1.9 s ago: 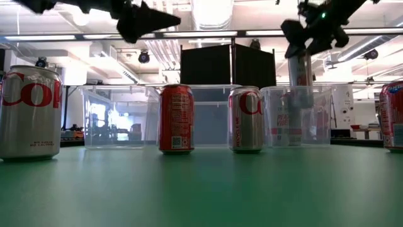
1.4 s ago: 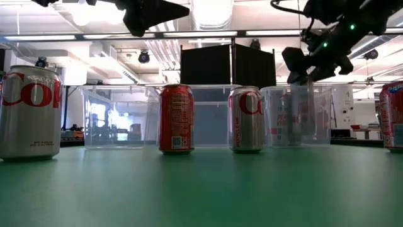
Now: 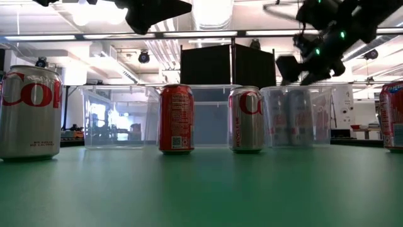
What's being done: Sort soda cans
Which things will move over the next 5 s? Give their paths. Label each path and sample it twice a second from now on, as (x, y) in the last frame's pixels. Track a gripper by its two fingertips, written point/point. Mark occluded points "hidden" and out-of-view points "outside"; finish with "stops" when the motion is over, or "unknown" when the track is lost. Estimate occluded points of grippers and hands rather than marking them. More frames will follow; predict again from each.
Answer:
silver Diet Coke can: (246, 119) (246, 119) (246, 119) (235, 100) (221, 76) (208, 52) (202, 76) (200, 106) (201, 118) (201, 122) (198, 123)
left gripper: (192, 8)/(191, 0) (183, 19)/(180, 0) (178, 27)/(174, 0) (170, 34)/(166, 8) (161, 40)/(157, 17) (152, 47)/(148, 26) (150, 50)/(148, 33) (147, 53)/(148, 39) (141, 55)/(142, 42) stops
right gripper: (281, 85)/(301, 85) (256, 55)/(269, 64) (242, 58)/(250, 65) (230, 50)/(241, 56) (218, 37)/(234, 43) (205, 25)/(227, 29) (197, 55)/(215, 57) (191, 89)/(206, 91) (192, 101)/(210, 102) (191, 105)/(211, 108) (189, 106)/(207, 107)

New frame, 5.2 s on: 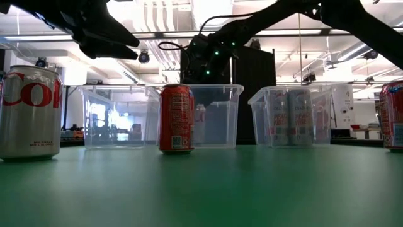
silver Diet Coke can: hidden hidden hidden hidden hidden hidden hidden hidden (243, 38) (234, 69) (225, 100)
left gripper: (138, 56)/(140, 43) (137, 61)/(139, 48) (142, 48)/(144, 32) (147, 35)/(149, 17) (150, 26)/(153, 6) (150, 25)/(153, 4) (150, 25)/(153, 5) (150, 27)/(152, 7) (149, 30)/(152, 10) (148, 34)/(150, 15) (146, 38)/(149, 20)
right gripper: (188, 106)/(205, 107) (188, 108)/(205, 109) outside outside outside outside outside outside (241, 16)/(261, 17) (230, 52)/(246, 51) (219, 88)/(230, 86)

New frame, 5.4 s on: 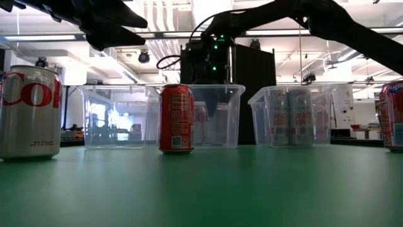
left gripper: (145, 42)/(148, 24) (146, 41)/(149, 22) (146, 37)/(149, 17) (148, 21)/(148, 0) (147, 17)/(146, 0) (146, 18)/(146, 0) (146, 19)/(145, 0) (146, 20)/(145, 0) (146, 20)/(145, 0) (143, 30)/(142, 3) (130, 49)/(127, 29)
right gripper: (211, 117)/(218, 113) (215, 74)/(221, 73) (218, 68)/(223, 62) (183, 75)/(191, 79) (168, 79)/(179, 87) (166, 82)/(178, 88) (166, 81)/(178, 88) (223, 96)/(225, 93) (229, 96)/(232, 100) (210, 71)/(215, 69) (214, 18)/(218, 17)

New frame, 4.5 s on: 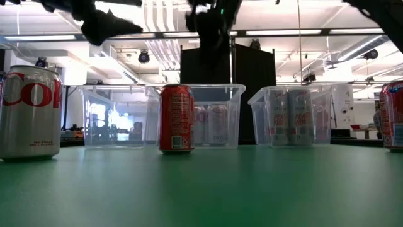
silver Diet Coke can: (30, 113) (30, 113) (30, 113) (30, 113) (30, 113) (83, 93) (137, 72) (174, 80) (207, 95) (240, 110) (247, 113)
left gripper: (143, 30)/(142, 3) (130, 49)/(127, 29) (84, 37)/(77, 14) (65, 59)/(44, 42) (45, 81)/(11, 71) (96, 74)/(75, 67) (147, 66)/(139, 64) (181, 75)/(180, 73) (210, 87)/(216, 86) (239, 98)/(252, 99) (228, 75)/(233, 61)
right gripper: (210, 71)/(215, 69) (214, 18)/(218, 17) (224, 35)/(228, 50) (241, 30)/(245, 39) (258, 25)/(263, 29) (286, 40)/(290, 42) (313, 54)/(318, 55) (317, 61)/(322, 60) (316, 66)/(321, 62) (314, 71)/(320, 65) (283, 71)/(290, 69)

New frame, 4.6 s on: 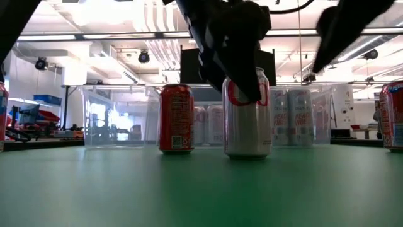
silver Diet Coke can: (247, 113) (247, 113) (247, 113) (247, 113) (247, 113) (249, 113) (227, 77) (204, 50) (208, 82) (213, 104) (216, 116)
left gripper: (244, 101)/(259, 102) (224, 69)/(227, 51) (203, 37)/(195, 1) (190, 37)/(182, 4) (178, 37)/(169, 6) (173, 45)/(167, 18) (160, 63)/(153, 39) (148, 78)/(138, 57) (147, 78)/(137, 58) stops
right gripper: (314, 73)/(319, 66) (275, 71)/(283, 69) (237, 69)/(247, 73) (234, 83)/(247, 84) (232, 96)/(247, 96) (236, 99)/(249, 98) (218, 63)/(234, 64) (198, 38)/(218, 39) (200, 73)/(218, 72) (203, 95)/(220, 94) (206, 110)/(224, 104)

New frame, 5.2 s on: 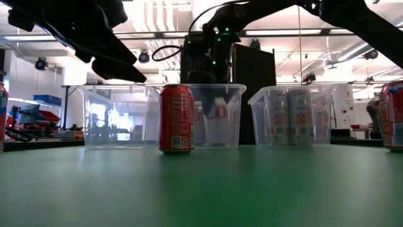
left gripper: (147, 79)/(137, 61) (147, 80)/(139, 62) (105, 54)/(96, 38) outside outside outside outside outside outside outside (45, 52)/(0, 54)
right gripper: (207, 115)/(225, 107) (203, 108)/(228, 103) (210, 41)/(220, 38) outside (221, 11)/(225, 13) (220, 13)/(226, 18) (222, 17)/(231, 25) (226, 11)/(234, 22) (228, 7)/(236, 20) (227, 6)/(235, 20) (271, 8)/(275, 14)

